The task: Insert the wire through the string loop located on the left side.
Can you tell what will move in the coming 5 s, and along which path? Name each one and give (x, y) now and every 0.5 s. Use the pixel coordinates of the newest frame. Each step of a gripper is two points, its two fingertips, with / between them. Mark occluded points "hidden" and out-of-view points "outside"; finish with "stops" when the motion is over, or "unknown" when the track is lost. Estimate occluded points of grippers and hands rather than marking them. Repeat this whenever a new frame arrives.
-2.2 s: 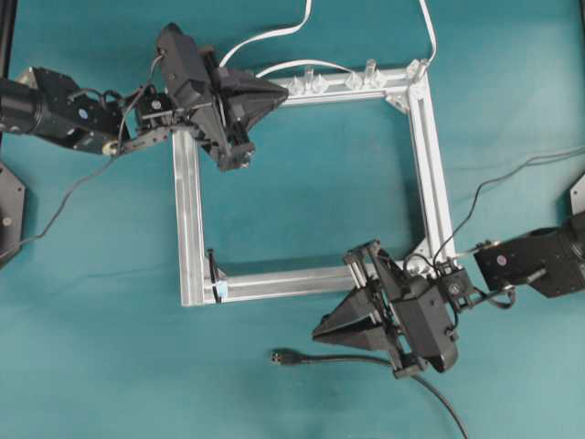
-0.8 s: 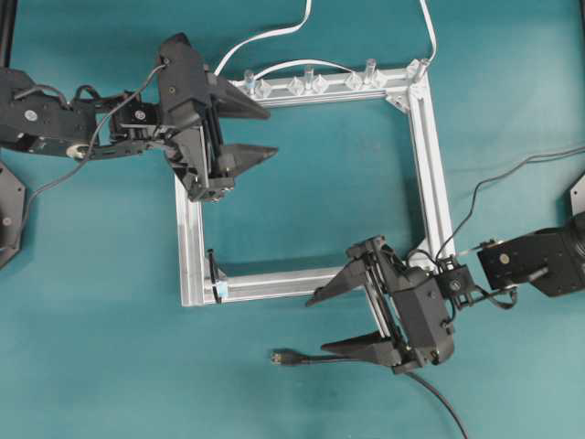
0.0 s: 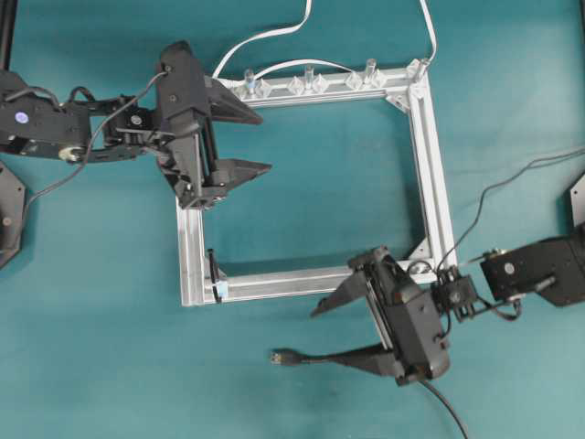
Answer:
black USB cable: (375, 360) (375, 360) (375, 360) (375, 360) (375, 360) (375, 360) (376, 362) (376, 363) (384, 357) (395, 349) (395, 335)
robot's left gripper: (258, 112)/(270, 174) (238, 120)/(249, 180) (220, 122)/(231, 183) (218, 122)/(229, 183) (218, 122)/(228, 183) (218, 123)/(228, 184) (218, 122)/(228, 183) (216, 124)/(226, 185) (216, 124)/(226, 185) (216, 124)/(226, 185) (217, 129)/(226, 190)
robot's right gripper: (335, 372)/(314, 315) (332, 382)/(320, 321) (318, 391)/(310, 332) (318, 388)/(311, 331) (311, 382)/(307, 326) (316, 384)/(311, 328) (321, 371)/(320, 363) (321, 372)/(320, 363) (321, 370)/(319, 361) (322, 359)/(321, 351) (316, 340)/(314, 331)

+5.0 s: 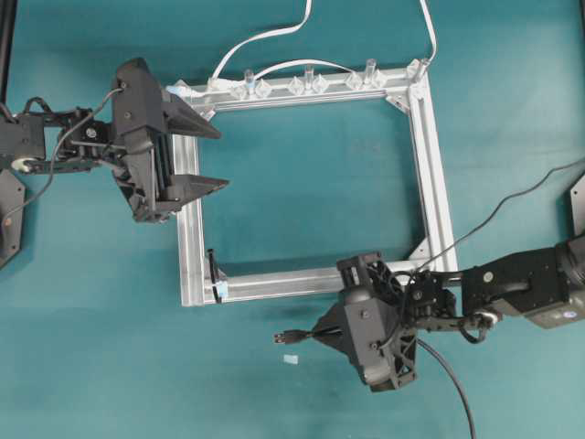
black USB cable: (395, 335) (397, 320) (398, 305) (396, 292) (394, 288) (394, 287) (393, 286) (393, 285) (388, 283) (373, 281) (347, 281)
robot's left gripper: (217, 129)/(226, 190) (218, 134)/(226, 195) (219, 139)/(226, 202) (219, 144)/(225, 206) (220, 151)/(225, 213) (219, 153)/(224, 215) (174, 176)/(174, 239) (143, 179)/(141, 242) stops
robot's right gripper: (316, 341)/(314, 332) (314, 334)/(312, 325) (304, 305)/(302, 296) (294, 282)/(293, 273) (292, 279)/(291, 270) (292, 278)/(291, 269) (291, 277)/(290, 268) (291, 276)/(290, 268) (289, 276)/(288, 267) (269, 273)/(268, 264) (238, 277)/(237, 268)

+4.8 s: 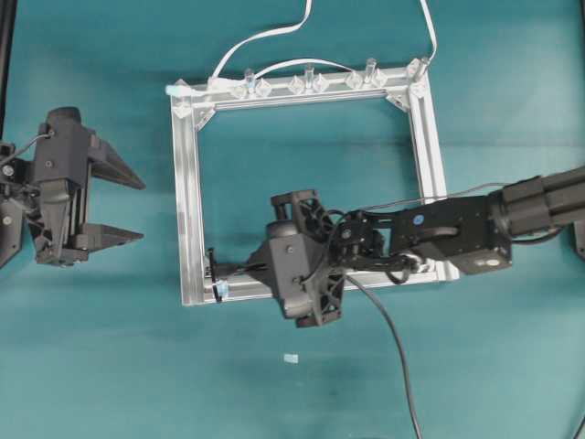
black USB cable: (352, 280) (336, 283) (332, 284) stops
robot's left gripper: (141, 180)/(139, 243) (137, 188)/(133, 251) (137, 190)/(132, 253) (137, 190)/(132, 253) (137, 205)/(127, 269) (130, 242)/(112, 306) (152, 248)/(137, 312) (188, 238)/(180, 300) (203, 239)/(197, 300) (198, 261)/(197, 279) (198, 261)/(196, 279)
robot's right gripper: (245, 276)/(245, 267) (228, 281)/(227, 272) (222, 282)/(221, 273) stops

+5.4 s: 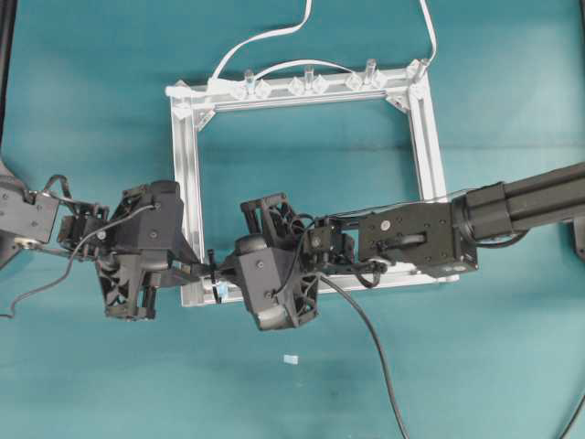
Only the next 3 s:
black USB cable: (331, 284) (331, 286) (330, 286) (323, 304) (315, 321) (314, 335) (315, 348)
robot's left gripper: (198, 261)/(196, 279) (198, 261)/(196, 279) (198, 261)/(196, 279) (179, 276)/(176, 294) (140, 267)/(137, 286) (118, 262)/(114, 280) (111, 274)/(105, 293)
robot's right gripper: (221, 280)/(220, 271) (226, 295)/(220, 260) (230, 311)/(221, 248) (231, 312)/(221, 249) stops

